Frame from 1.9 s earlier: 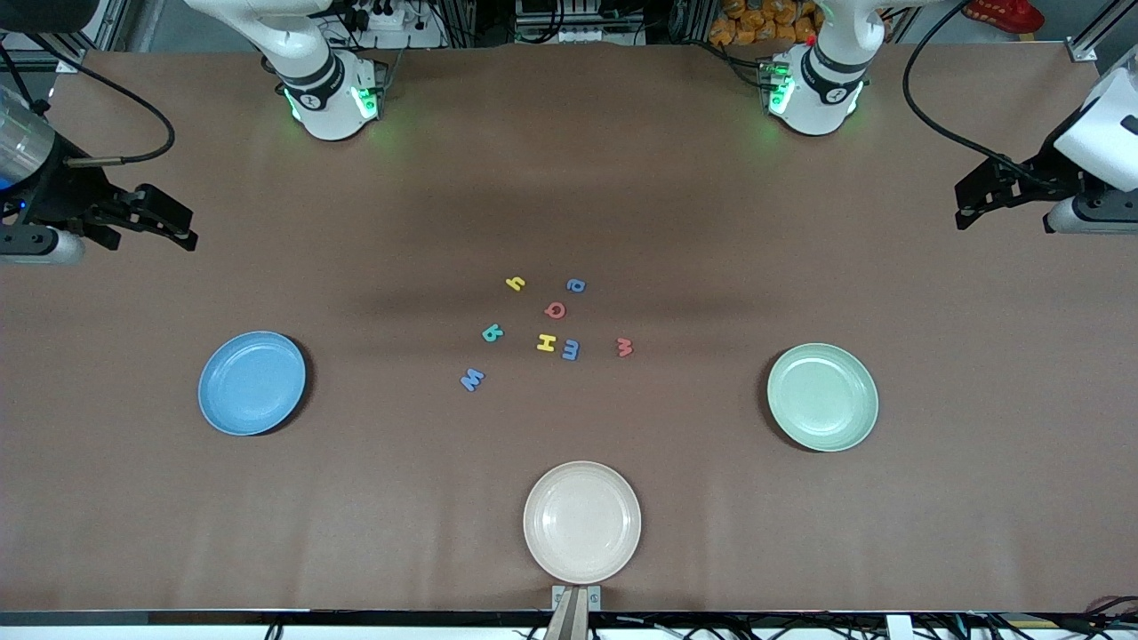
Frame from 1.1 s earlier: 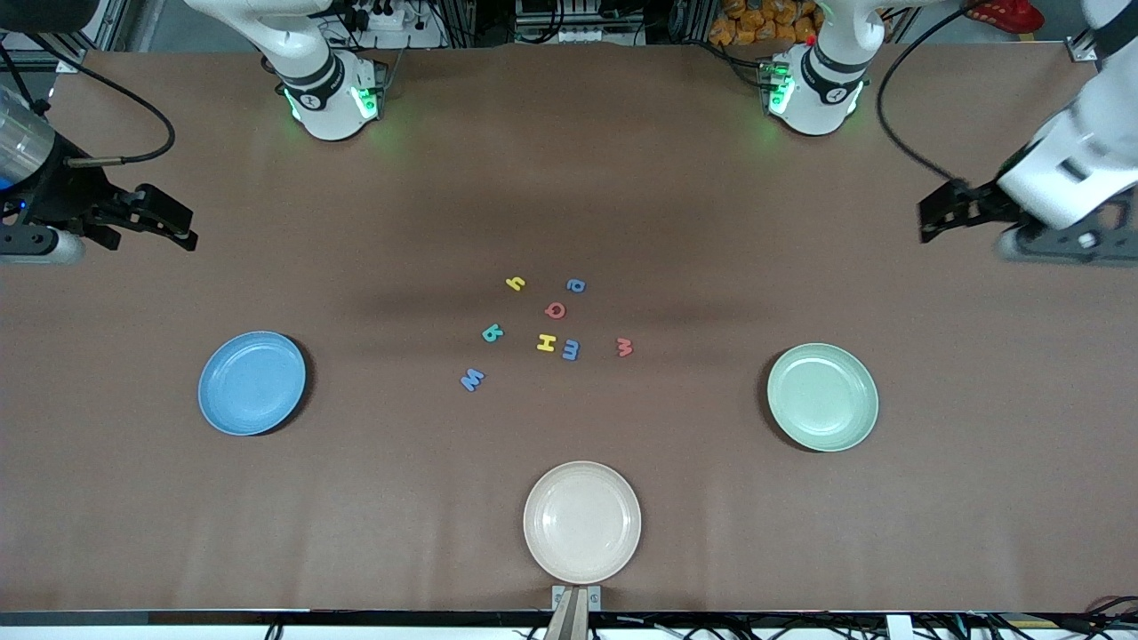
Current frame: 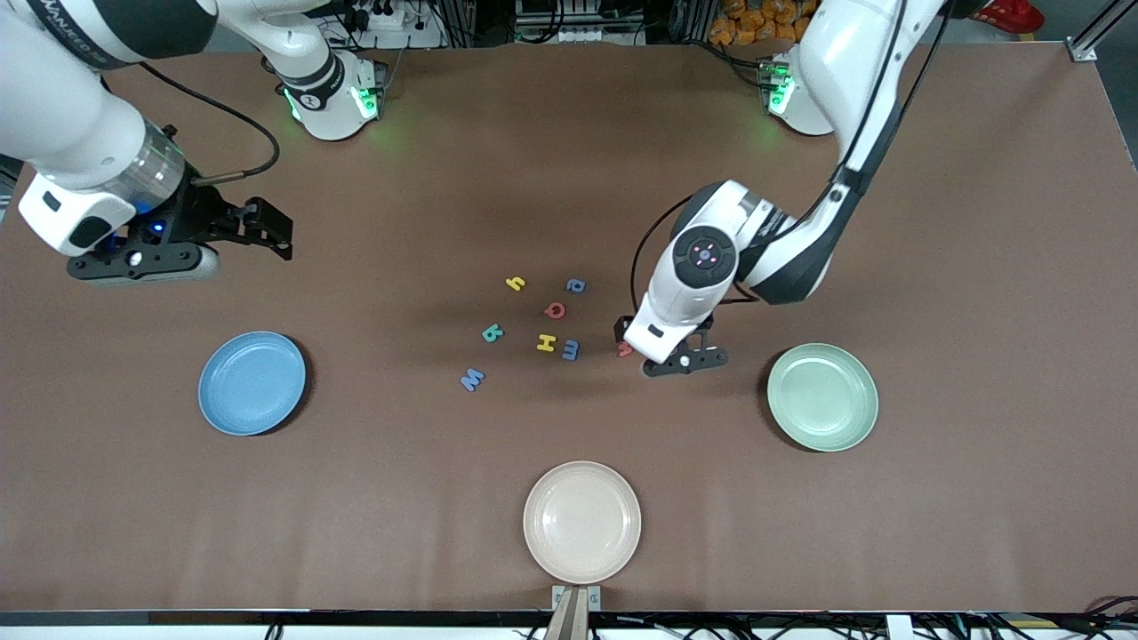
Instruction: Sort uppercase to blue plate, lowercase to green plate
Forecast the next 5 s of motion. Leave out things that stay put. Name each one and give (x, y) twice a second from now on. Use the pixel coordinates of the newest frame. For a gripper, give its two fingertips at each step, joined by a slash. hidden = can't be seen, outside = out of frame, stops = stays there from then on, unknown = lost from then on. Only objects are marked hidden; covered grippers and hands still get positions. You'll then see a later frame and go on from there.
red letter w: (624, 347) hidden hidden hidden hidden hidden hidden hidden (834, 405) stops
robot's left gripper: (631, 341)/(681, 332) (606, 349)/(652, 343) (607, 345)/(646, 342) (617, 348)/(631, 347) (679, 383)/(694, 382) (832, 398)/(848, 400) (832, 401)/(852, 404) (793, 400)/(844, 408) (693, 373)/(743, 381) (628, 357)/(675, 360) (606, 363)/(646, 364)
robot's right gripper: (219, 260)/(287, 253) (245, 272)/(310, 267) (283, 299)/(342, 300) (281, 290)/(340, 293) (277, 295)/(335, 302) (357, 335)/(405, 353) (422, 344)/(464, 368) (435, 365)/(472, 392) (446, 366)/(478, 396) stops

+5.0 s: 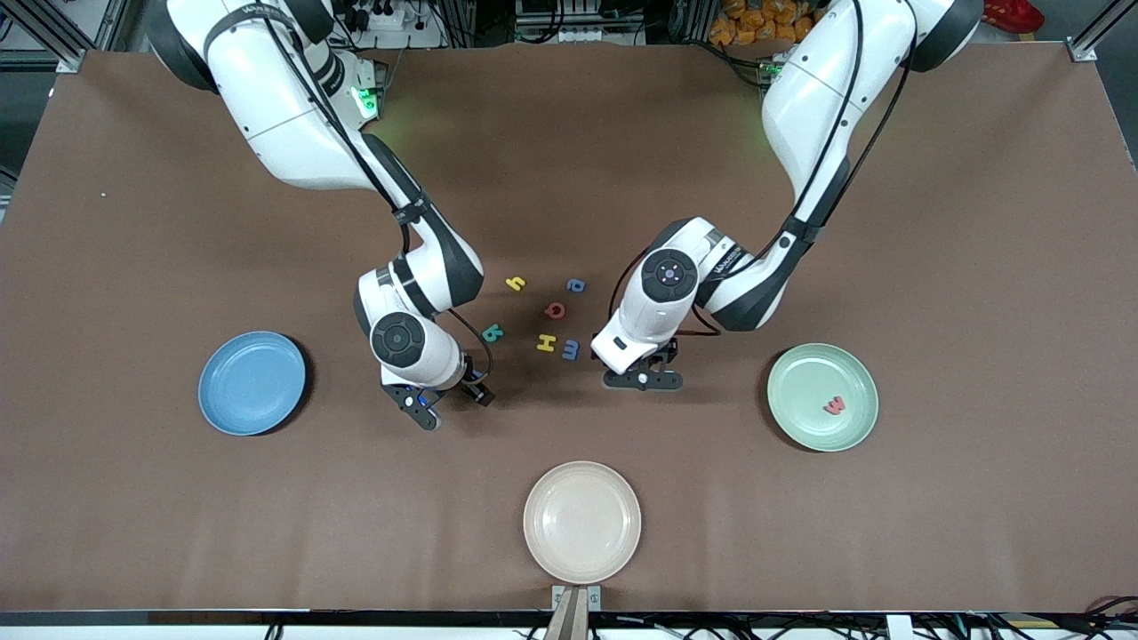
blue letter W: (471, 379) hidden hidden hidden hidden hidden hidden (279, 377) stops
robot's left gripper: (605, 363)/(644, 364) (576, 353)/(612, 352) (564, 355)/(594, 355) (553, 350)/(582, 351) (557, 353)/(586, 358) (557, 354)/(584, 359) (564, 357)/(577, 359) (592, 376)/(606, 377) (703, 400)/(717, 401) (824, 403)/(839, 407) (841, 388)/(855, 392)
robot's right gripper: (455, 366)/(484, 393) (469, 376)/(481, 387) (424, 391)/(436, 401) (323, 387)/(339, 395) (247, 368)/(264, 373) (232, 365)/(270, 374) (269, 363)/(316, 374) (365, 342)/(410, 359) (430, 332)/(474, 350) (513, 321)/(559, 334) (526, 336)/(571, 344)

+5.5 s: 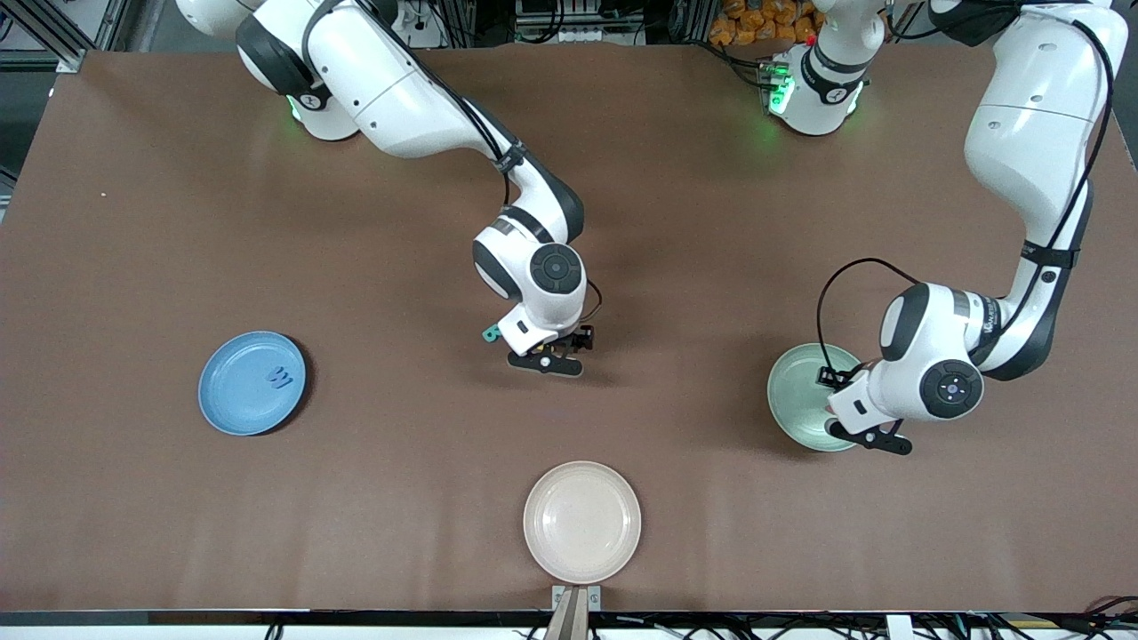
yellow uppercase H: hidden hidden hidden hidden hidden hidden hidden (293, 402) hidden (245, 416) hidden
robot's left gripper: (826, 382)/(856, 389) (775, 379)/(826, 388) (747, 370)/(797, 381) (737, 364)/(787, 376) (735, 363)/(785, 375) (734, 363)/(784, 375) (679, 342)/(728, 351) (608, 311)/(655, 319) (574, 294)/(619, 298) (553, 282)/(598, 283) (554, 283)/(597, 284)
robot's right gripper: (528, 340)/(573, 347) (528, 345)/(573, 352) (524, 348)/(569, 356) (526, 346)/(566, 354) (538, 347)/(555, 350) (519, 364)/(536, 368) (407, 416)/(425, 419) (271, 415)/(290, 413) (197, 399)/(227, 393) (222, 395)/(270, 386) (301, 393)/(350, 390)

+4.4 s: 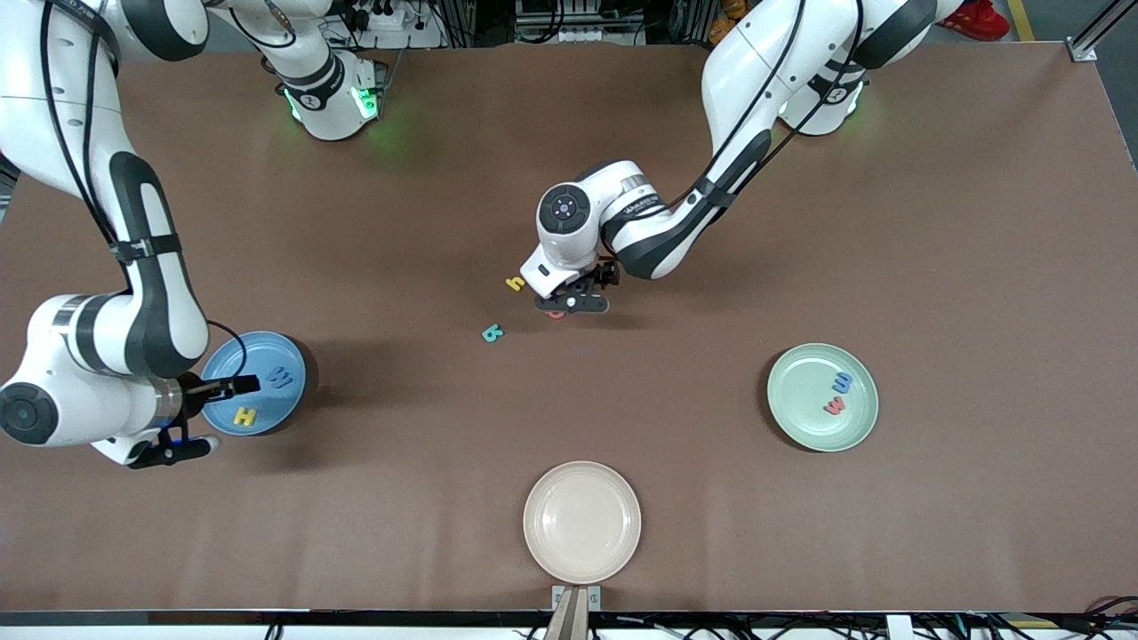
robot's left gripper: (555, 283)/(600, 285) (552, 283)/(596, 284) (558, 285)/(601, 287) (560, 286)/(600, 287) (562, 286)/(594, 288) (565, 287)/(588, 288) (568, 289)/(586, 290) (603, 314)/(623, 315) (700, 340)/(721, 343) (795, 354)/(816, 358) (835, 366)/(864, 371)
robot's right gripper: (208, 394)/(256, 385) (288, 393)/(337, 389) (335, 389)/(382, 390) (397, 371)/(442, 387) (435, 362)/(462, 395) (427, 331)/(450, 368) (454, 312)/(476, 350) (464, 320)/(485, 357) (476, 322)/(496, 359) (480, 322)/(500, 358) (490, 334)/(497, 346)

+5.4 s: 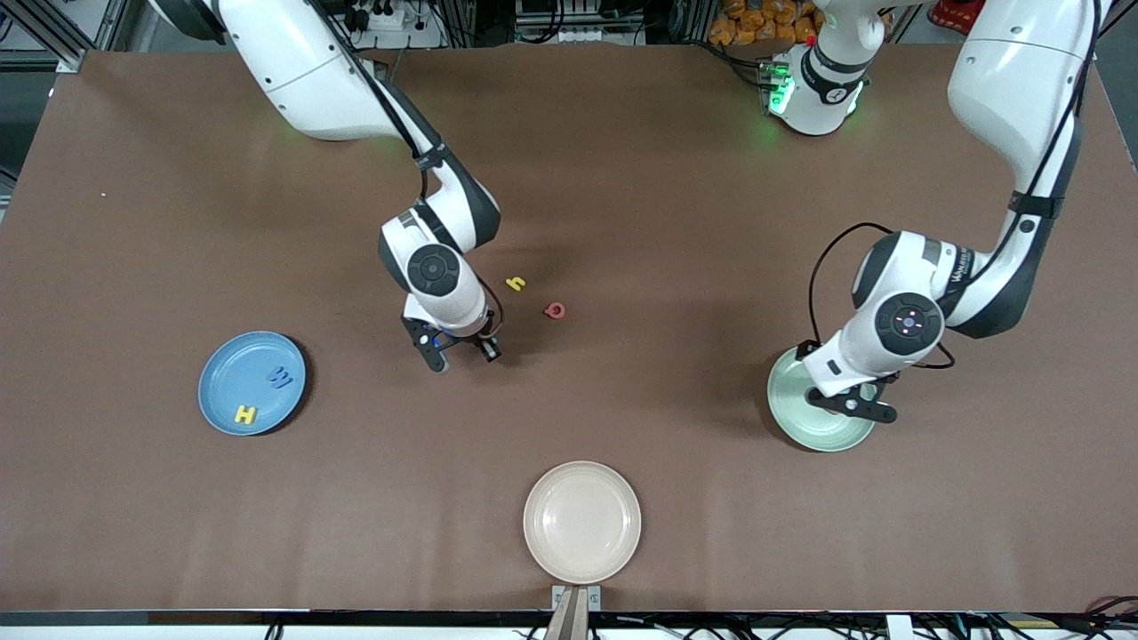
robot's left gripper: (810, 363)/(862, 375) (722, 340)/(771, 354) (627, 309)/(677, 308) (552, 307)/(593, 285) (520, 308)/(551, 278) (507, 307)/(537, 277) (504, 300)/(534, 272) (508, 295)/(526, 278) (528, 293)/(536, 285) (597, 322)/(609, 314) (732, 350)/(746, 344)
robot's right gripper: (478, 337)/(485, 348) (346, 348)/(357, 358) (271, 355)/(284, 362) (225, 365)/(239, 369) (202, 363)/(245, 374) (202, 361)/(249, 373) (203, 360)/(250, 372) (205, 359)/(251, 370) (207, 358)/(253, 369) (207, 358)/(254, 369) (251, 348)/(297, 363)

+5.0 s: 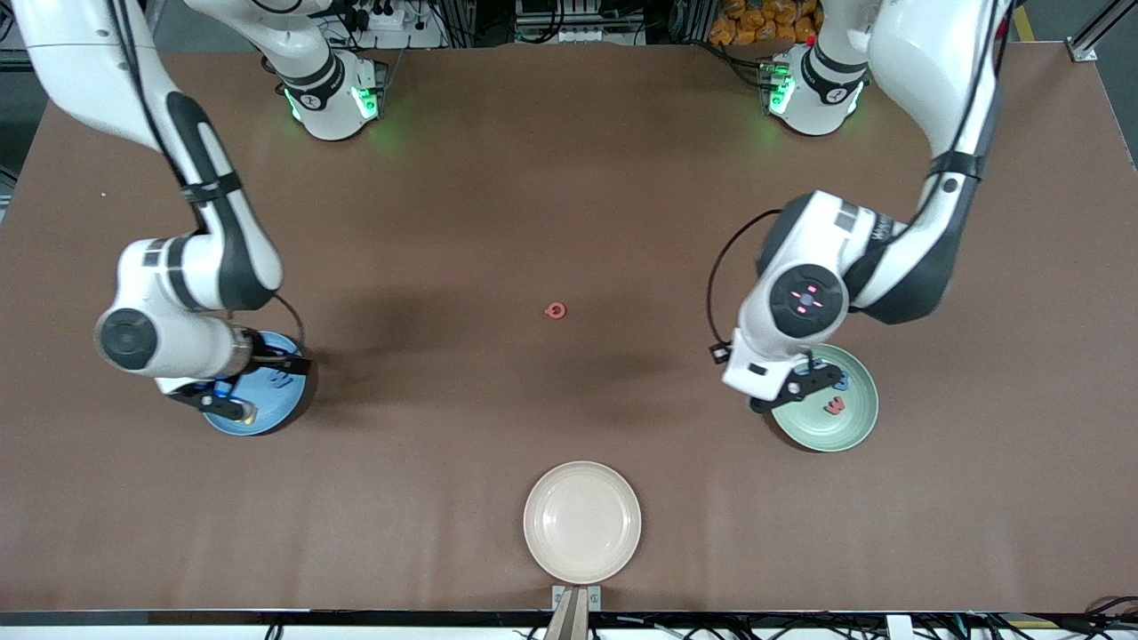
yellow lowercase h: hidden (818, 341) hidden hidden hidden (818, 380) stops
robot's left gripper: (740, 350)/(755, 345) (824, 356)/(838, 353) (847, 367)/(862, 365) (829, 377)/(855, 374) (824, 386)/(879, 380) (860, 358)/(925, 352) (888, 295)/(959, 290) (912, 239)/(989, 236) (932, 218)/(1010, 218) (926, 214)/(1003, 215) (924, 214)/(1001, 215)
robot's right gripper: (262, 347)/(307, 363) (396, 318)/(438, 343) (485, 305)/(518, 338) (536, 301)/(561, 338) (546, 295)/(568, 332) (544, 297)/(565, 334) (544, 295)/(565, 331) (553, 308)/(562, 322) (536, 327)/(545, 341) (418, 377)/(430, 390) (292, 384)/(309, 393)

